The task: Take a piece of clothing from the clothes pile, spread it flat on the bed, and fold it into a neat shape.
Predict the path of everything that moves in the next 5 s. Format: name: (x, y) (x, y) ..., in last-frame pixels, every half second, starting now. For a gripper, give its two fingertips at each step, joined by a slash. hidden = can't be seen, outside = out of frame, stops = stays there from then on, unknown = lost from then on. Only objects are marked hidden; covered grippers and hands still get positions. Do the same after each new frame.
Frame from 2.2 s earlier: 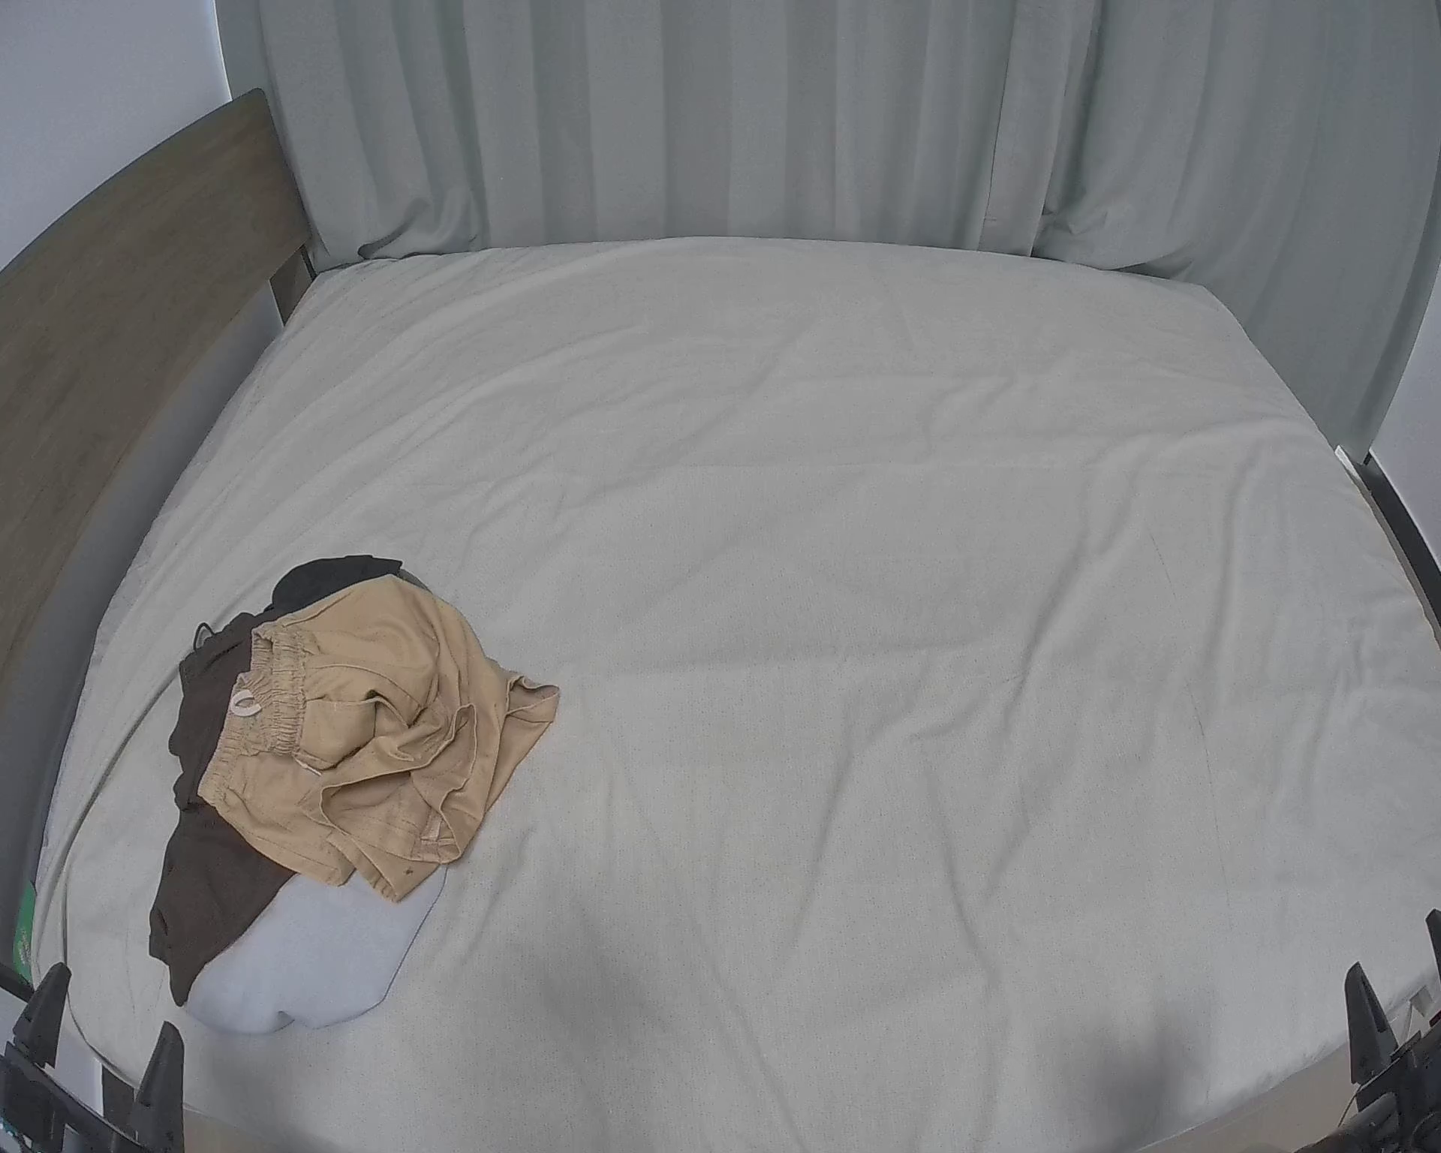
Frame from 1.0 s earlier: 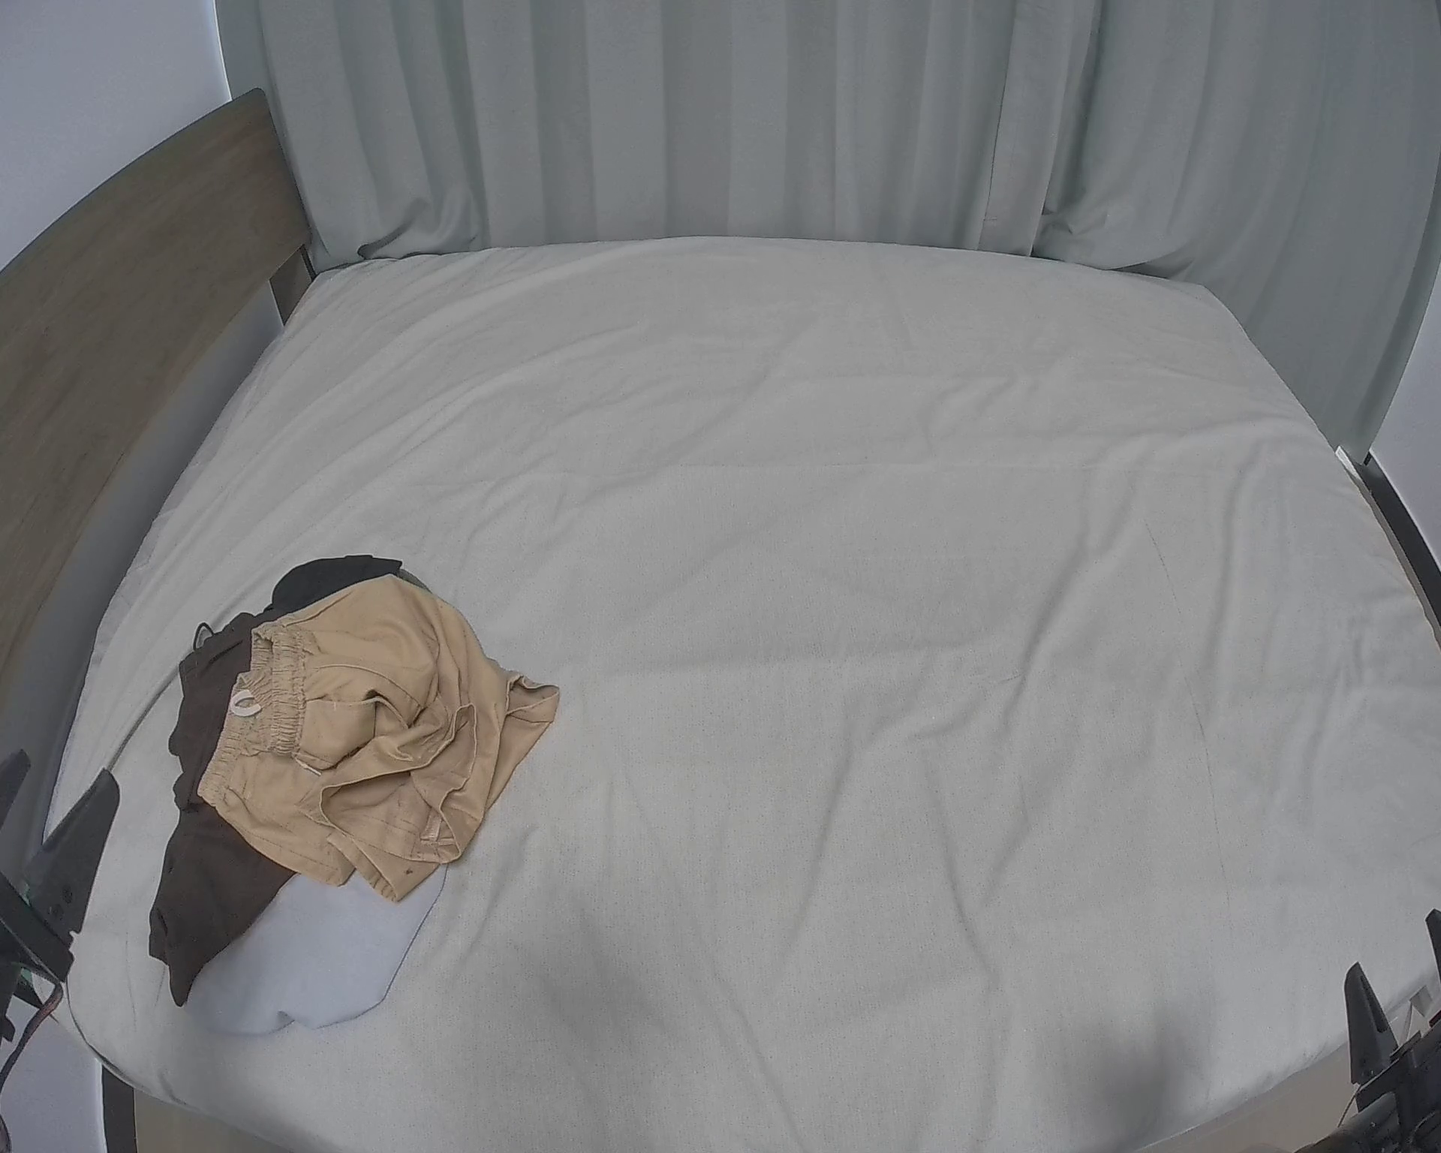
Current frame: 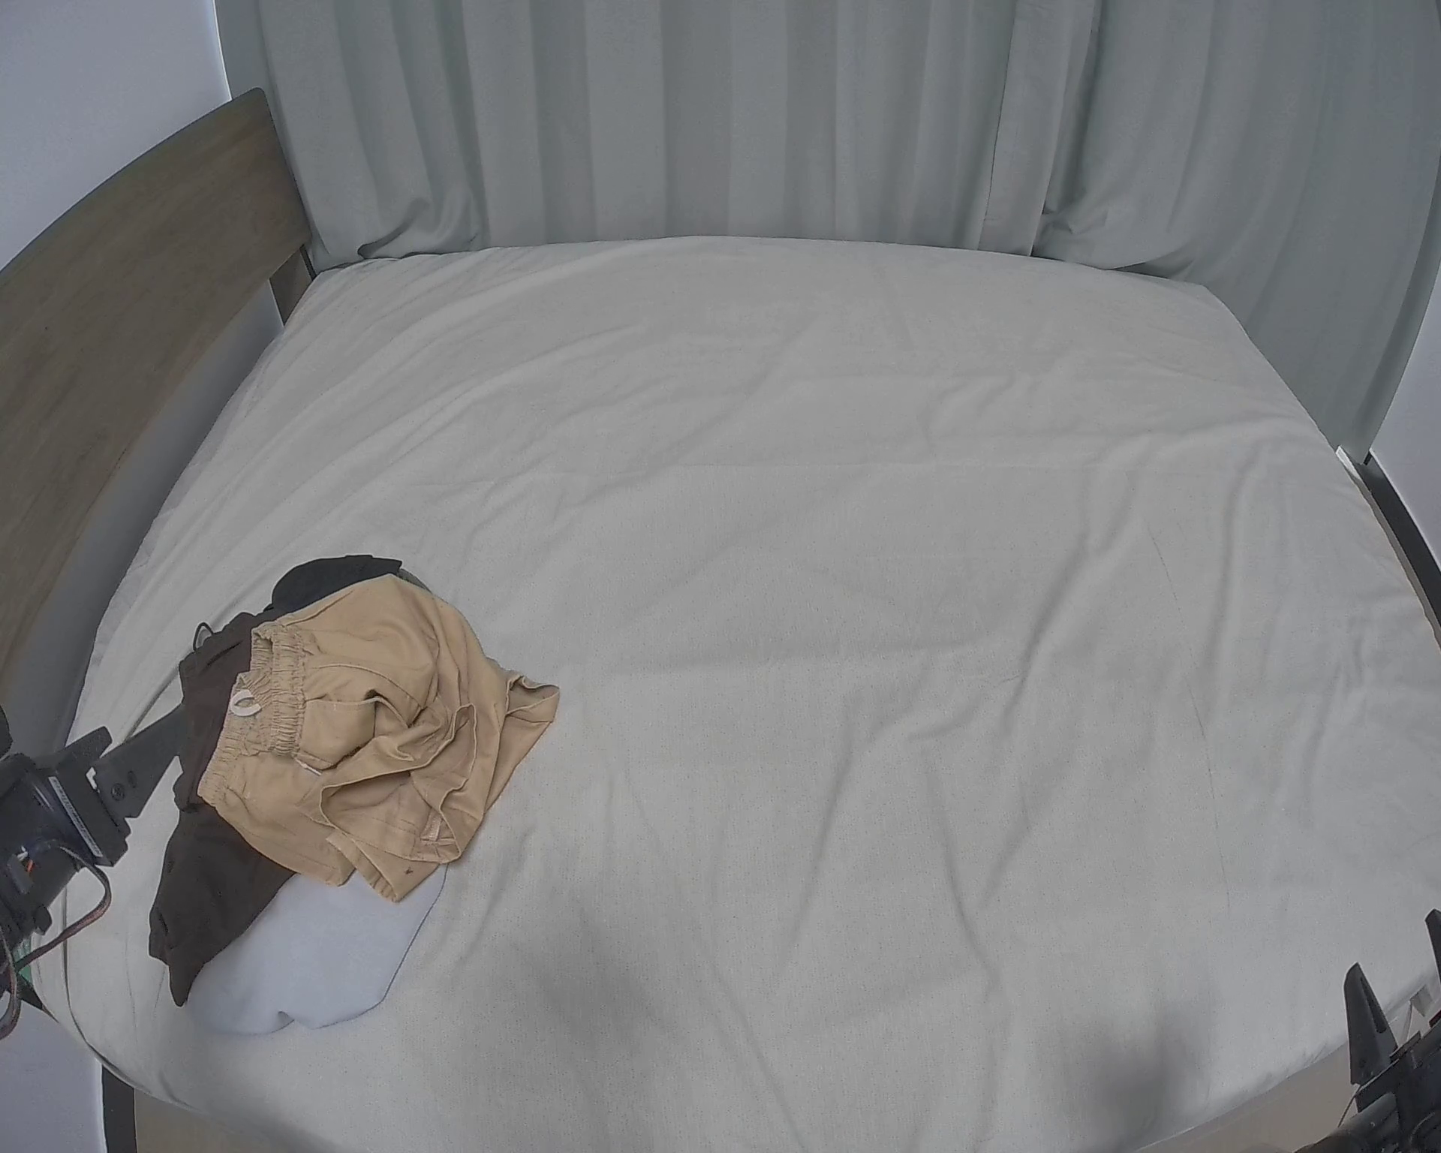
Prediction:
robot's left gripper: (110, 737)/(186, 721) (129, 722)/(205, 701) (150, 707)/(222, 684) (190, 709)/(258, 687) (223, 688)/(289, 669) (251, 692)/(315, 672) (272, 686)/(330, 668) (292, 685)/(339, 675) (295, 684)/(341, 682) (308, 688)/(356, 688) (319, 689)/(347, 689)

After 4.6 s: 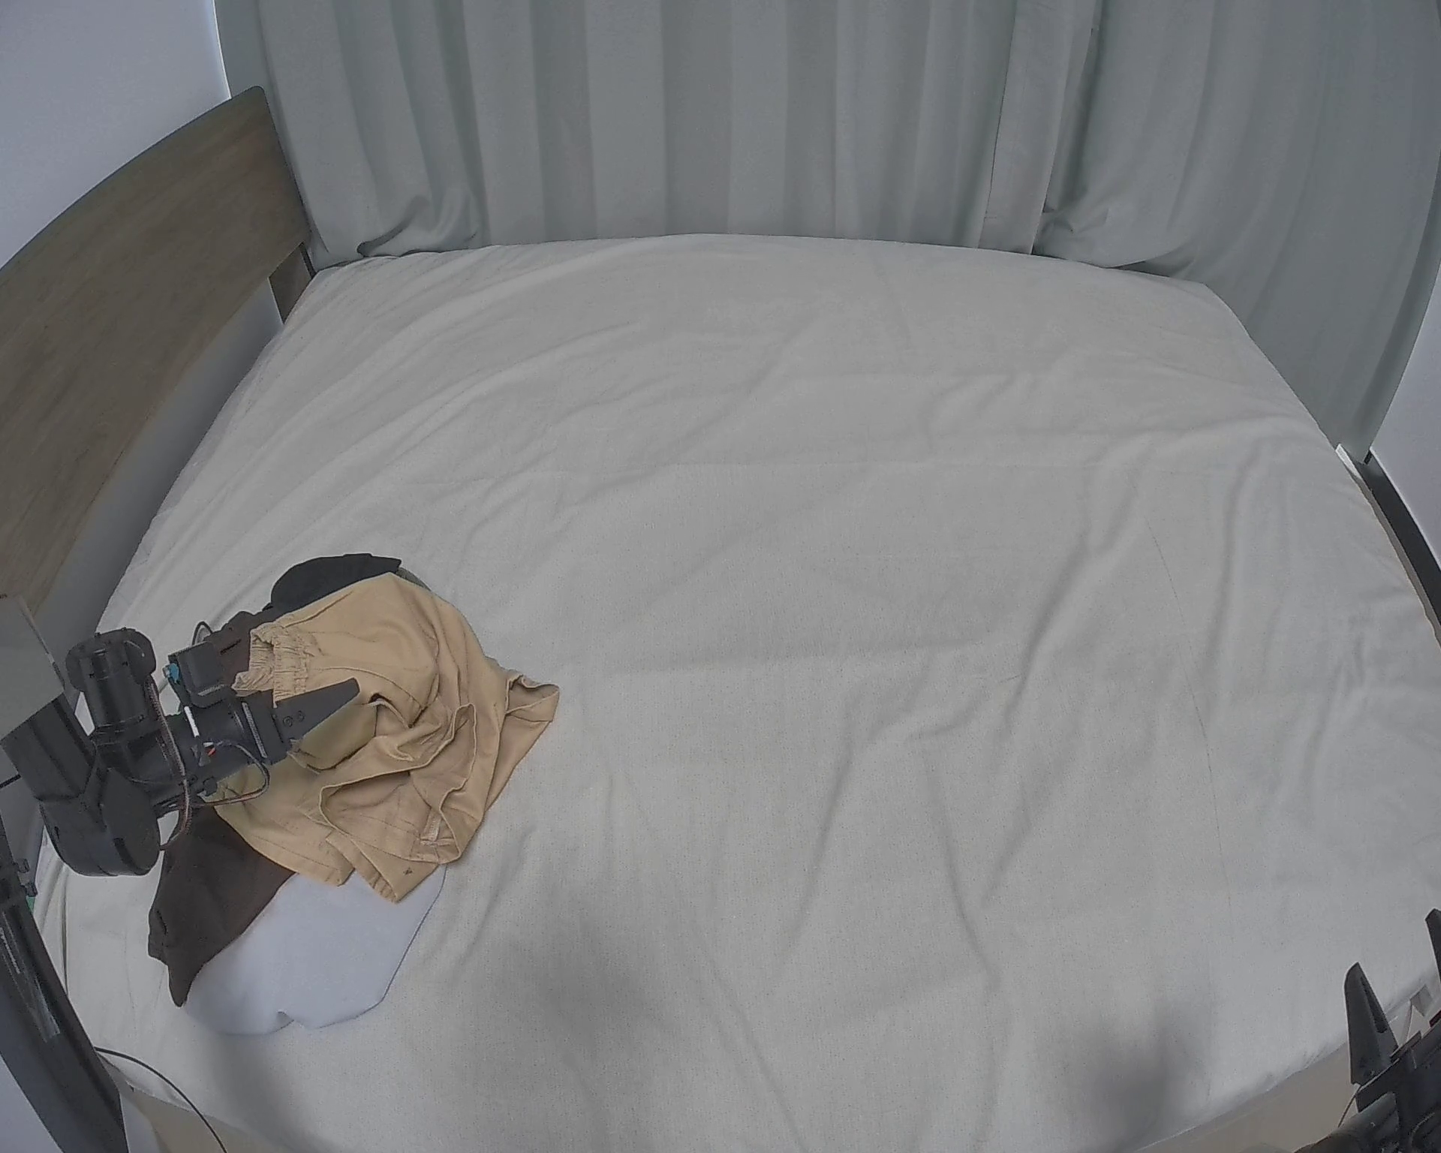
tan drawstring shorts: (374, 734) (374, 734) (377, 734) (384, 739) (394, 747) (402, 752) (404, 753) (412, 745) (449, 734) (448, 741) (471, 761)
robot's left gripper: (309, 689)/(357, 690) (329, 689)/(339, 689) (337, 688)/(340, 688) (345, 674)/(348, 674) (371, 652)/(374, 653) (381, 655)/(385, 656) (378, 621)/(381, 618) (360, 558)/(363, 552) (332, 456)/(334, 449) (323, 477)/(324, 470) (345, 545)/(346, 538)

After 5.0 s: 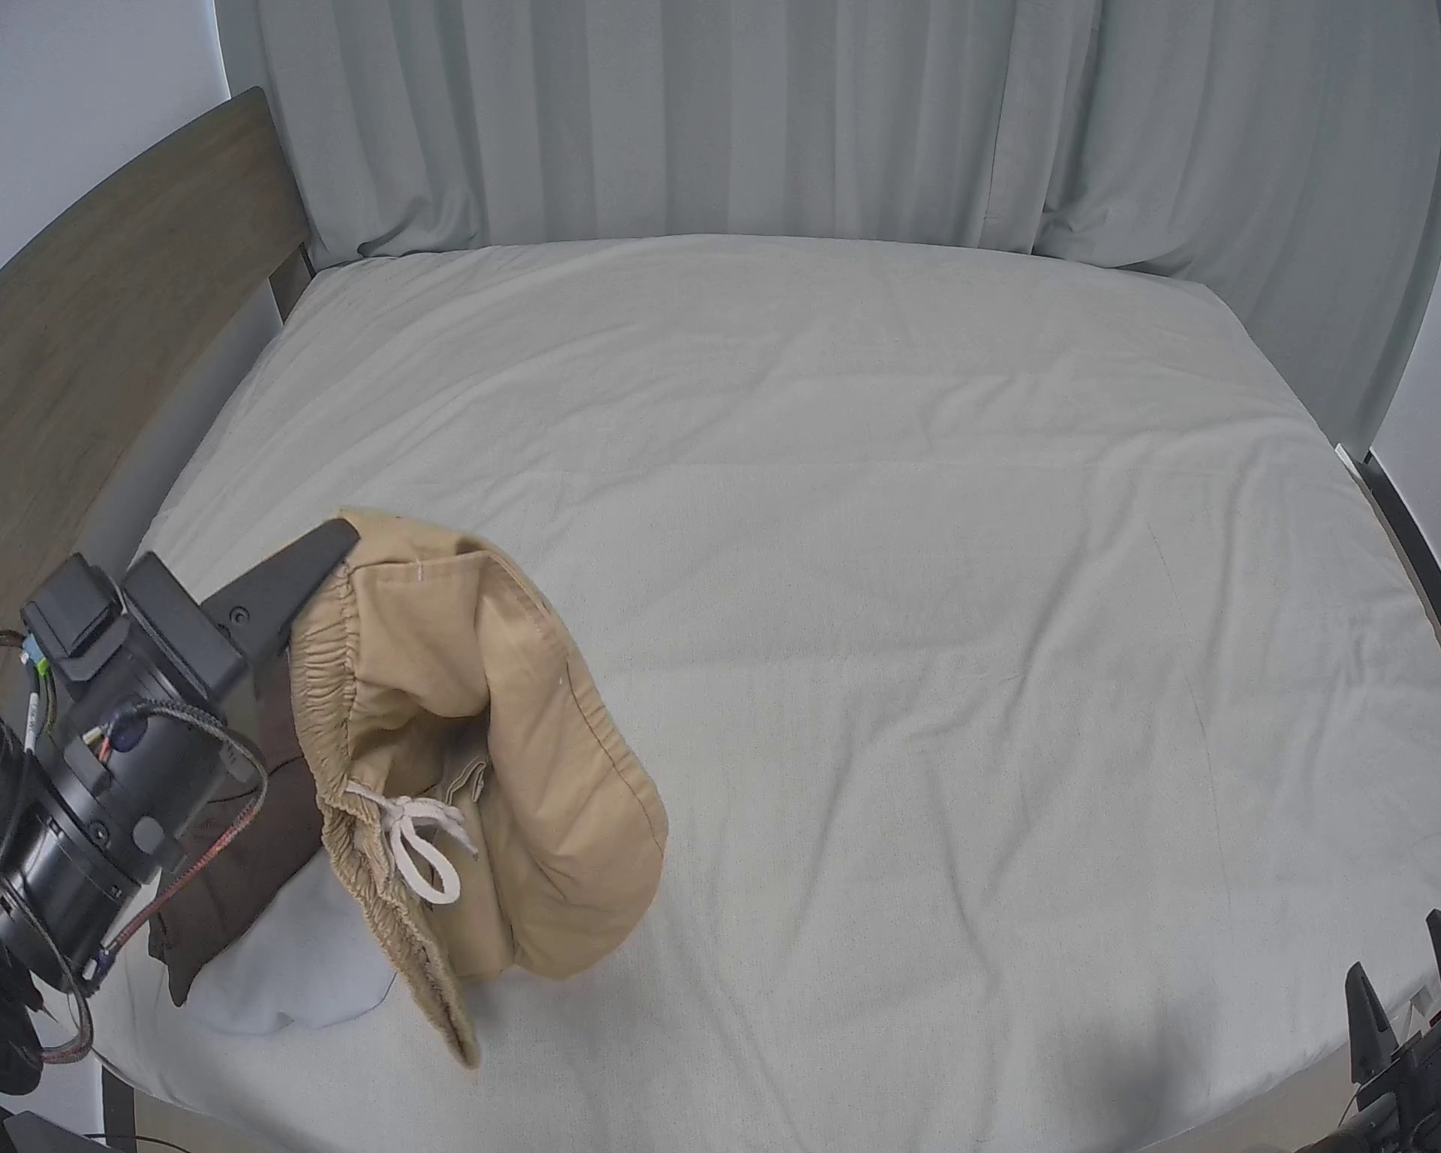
tan drawstring shorts: (471, 761) (565, 798) (908, 755) (962, 757) (888, 781) (808, 806) (790, 821) (783, 824) stops
robot's left gripper: (345, 545)/(346, 538) (535, 606)/(539, 600) (1047, 444)/(1055, 435) (940, 455)/(946, 447) (732, 628)/(738, 624) (584, 634)/(588, 631) (518, 707)/(523, 705) (511, 712)/(517, 711) (496, 709)/(501, 709) (494, 712)/(499, 713) (491, 734)/(496, 735)

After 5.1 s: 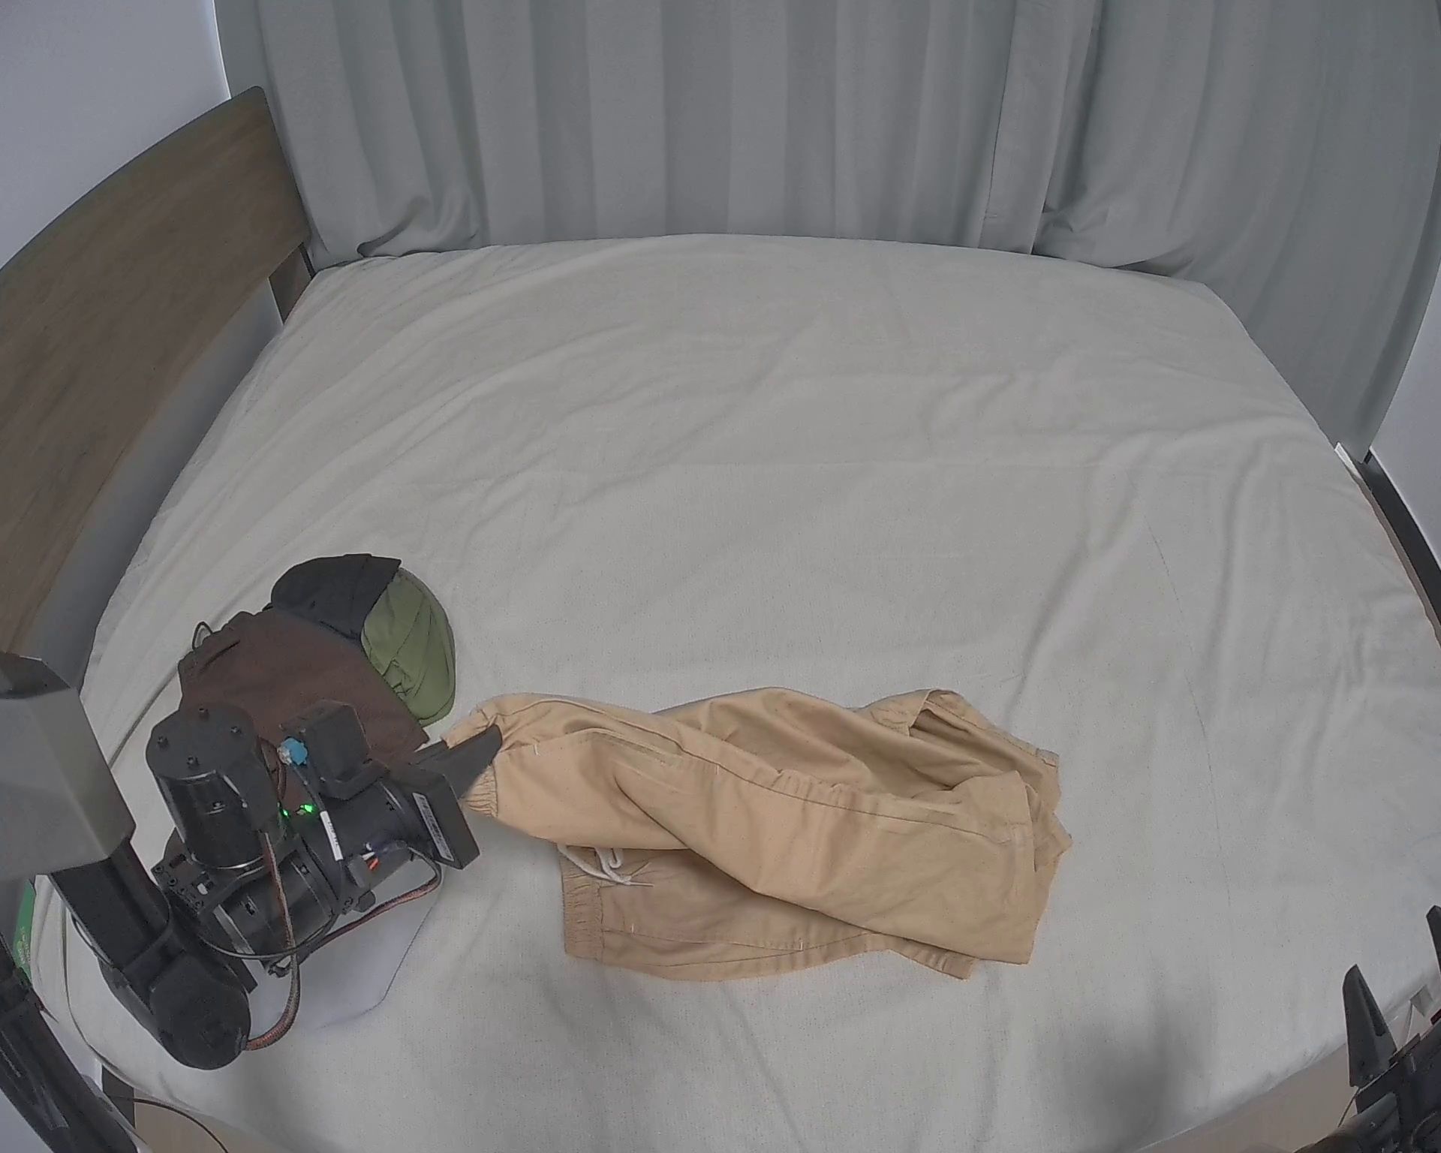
robot's right gripper: (1354, 968)/(1432, 910) outside (1381, 853)/(1438, 778) (1321, 866)/(1372, 787) (1266, 852)/(1314, 763) (1220, 841)/(1261, 763) (1173, 847)/(1216, 782) (1137, 826)/(1176, 785) (1091, 809)/(1133, 794) (1046, 794)/(1093, 791) (1016, 811)/(1062, 820)

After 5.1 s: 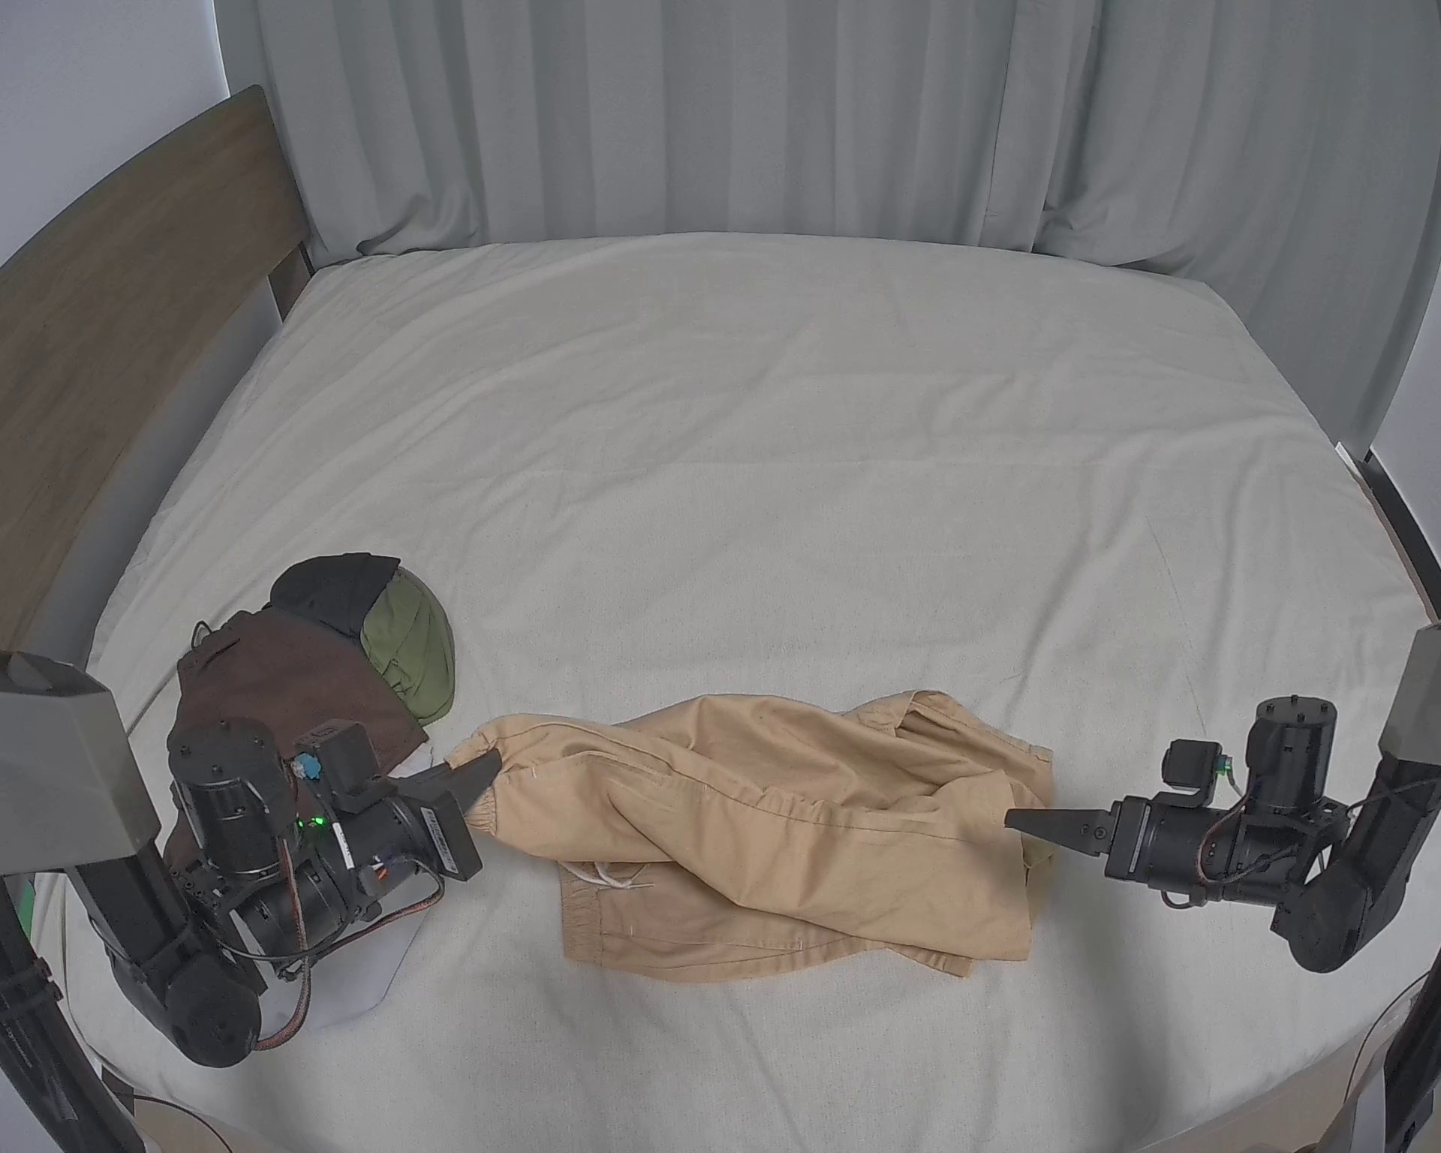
robot's right gripper: (1010, 813)/(1057, 824) (986, 826)/(1030, 843) (974, 818)/(1017, 841) (995, 838)/(997, 839) (1025, 847)/(1026, 848) (1047, 833)/(1048, 833) (1022, 840)/(1036, 846) (975, 861)/(1004, 869) (956, 864)/(991, 869) (978, 873)/(980, 873) (981, 870)/(989, 870)

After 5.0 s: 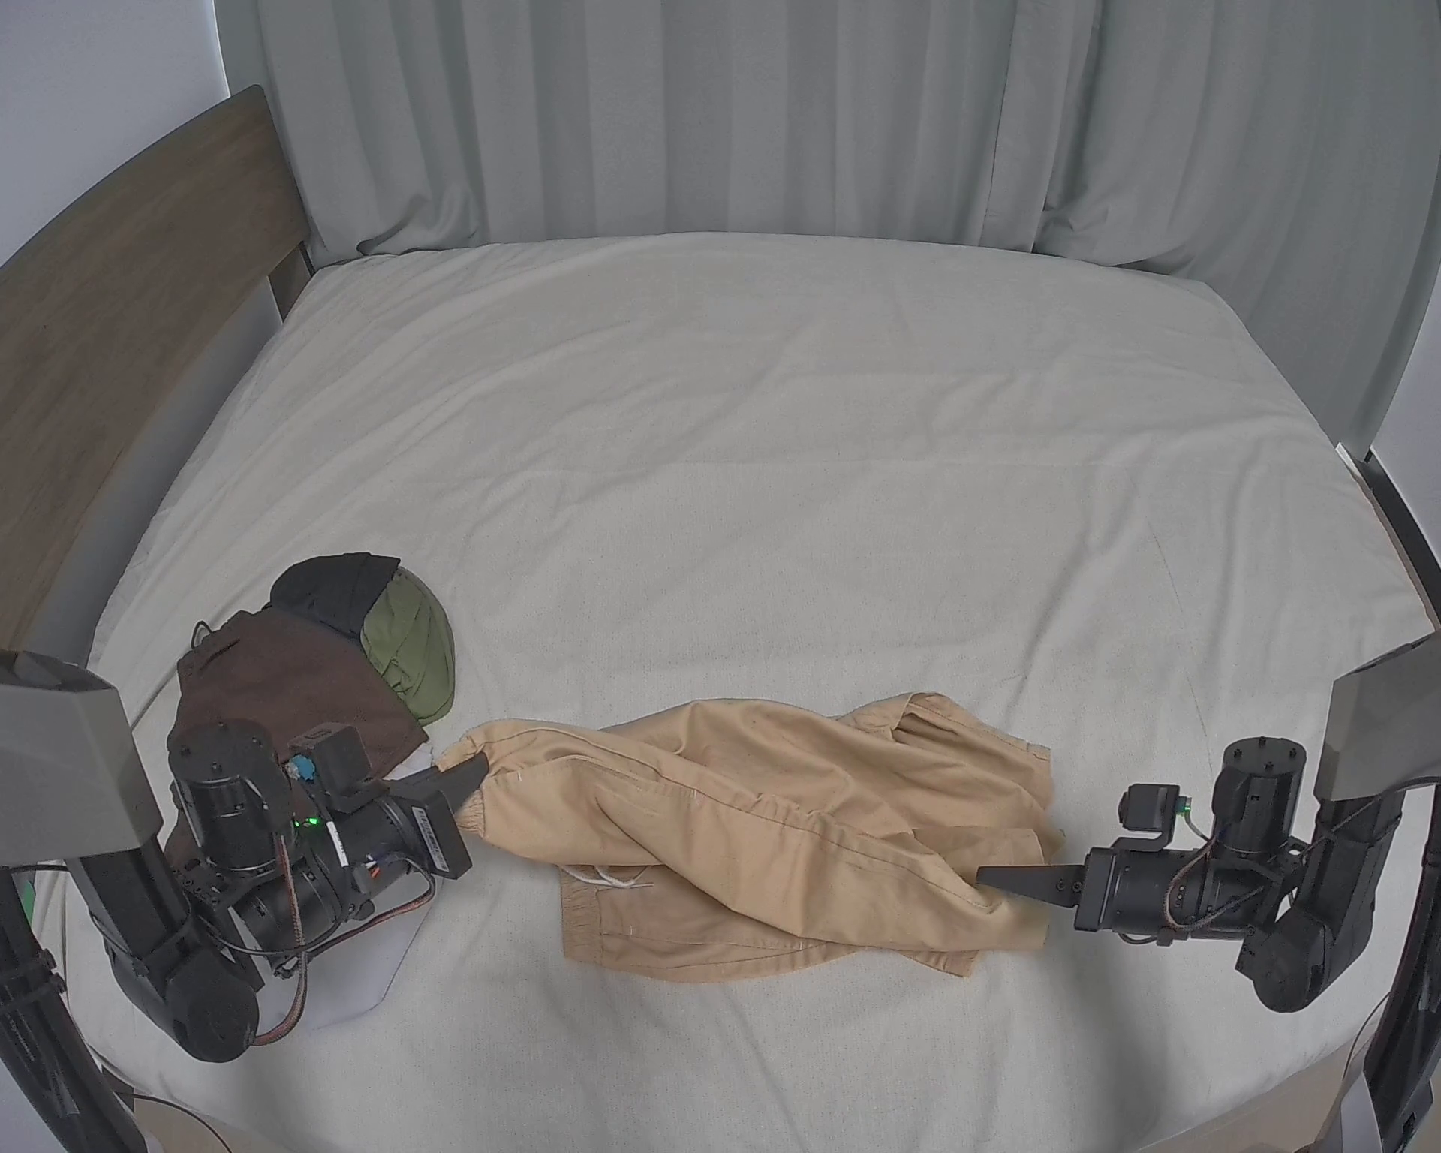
tan drawstring shorts: (779, 838) (779, 838) (778, 835) (774, 829) (771, 817) (765, 805) (757, 794) (756, 782) (760, 767) (763, 754) (757, 735)
robot's left gripper: (478, 763)/(484, 764) (478, 762)/(484, 763) (478, 763)/(484, 764) (476, 739)/(482, 739) (474, 703)/(479, 703) (459, 677)/(464, 678) (437, 652)/(441, 652) (438, 629)/(443, 629) (437, 611)/(441, 612) (434, 594)/(439, 594) (401, 572)/(406, 571)
robot's right gripper: (981, 870)/(989, 870) (965, 892)/(1001, 885) (983, 893)/(986, 892) (1007, 852)/(1008, 852) (1032, 774)/(1034, 773) (1045, 703)/(1047, 703) (1055, 665)/(1057, 665) (1071, 633)/(1073, 633) (1087, 596)/(1089, 597) (1098, 580)/(1100, 582) (1123, 558)/(1125, 559)

